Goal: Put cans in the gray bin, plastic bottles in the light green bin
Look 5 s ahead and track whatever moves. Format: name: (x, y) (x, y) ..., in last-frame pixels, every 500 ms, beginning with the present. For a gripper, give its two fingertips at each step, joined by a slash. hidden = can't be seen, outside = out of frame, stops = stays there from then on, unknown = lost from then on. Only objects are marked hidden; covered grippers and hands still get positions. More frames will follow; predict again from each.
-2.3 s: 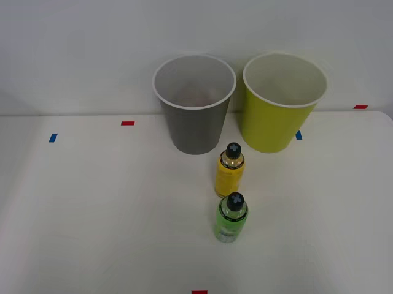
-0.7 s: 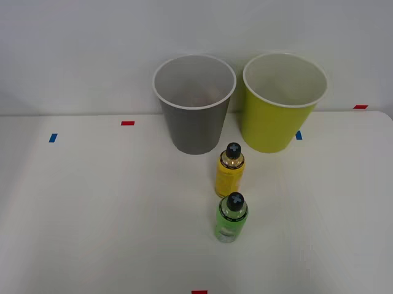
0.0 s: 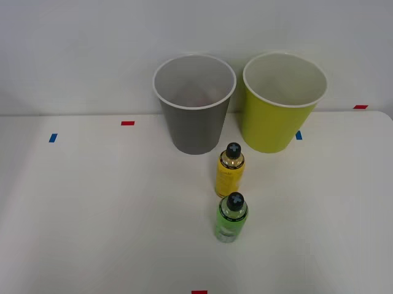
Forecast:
robot's right gripper: outside outside outside outside outside/(317, 284) (244, 266)/(284, 247) (224, 234)/(262, 215) (217, 222)/(255, 202) (210, 219)/(248, 199) (210, 217)/(248, 197) (214, 211)/(240, 197)

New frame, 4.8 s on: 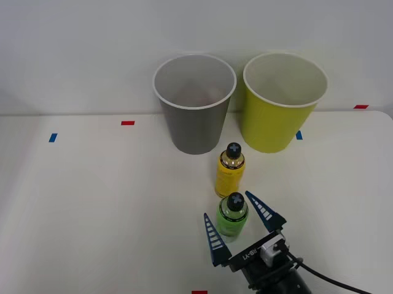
green plastic bottle with black cap: (232, 219) (234, 219) (235, 221) (250, 235) (271, 220) (285, 156) (292, 83) (294, 41) (302, 27) (307, 23) (308, 25)
robot's right gripper: (209, 215)/(246, 195) (222, 207)/(232, 201) (224, 209)/(231, 205) (238, 222)/(245, 218) (257, 210)/(265, 205) (274, 137)/(283, 135) (279, 62)/(289, 61) (285, 20)/(293, 21) (294, 15)/(302, 16) (304, 11)/(312, 12) (302, 14)/(311, 14)

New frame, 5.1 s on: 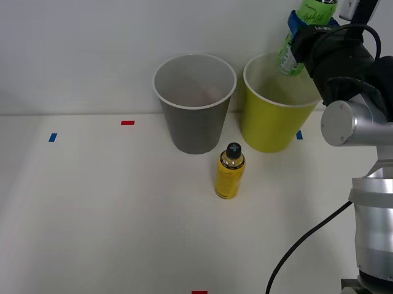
green plastic bottle with black cap: (309, 25) (271, 104) (266, 109) (267, 109) stops
robot's right gripper: (298, 14)/(316, 15) (285, 13)/(329, 16) (283, 12)/(326, 16) (286, 20)/(330, 23) (308, 62)/(355, 62) (312, 127)/(361, 126) (328, 192)/(383, 190) (340, 225)/outside (343, 257)/outside (338, 290)/outside (330, 293)/outside

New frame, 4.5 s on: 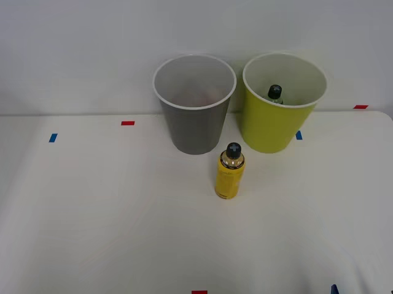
robot's right gripper: (339, 290)/outside (329, 292)/(386, 293) outside outside outside stops

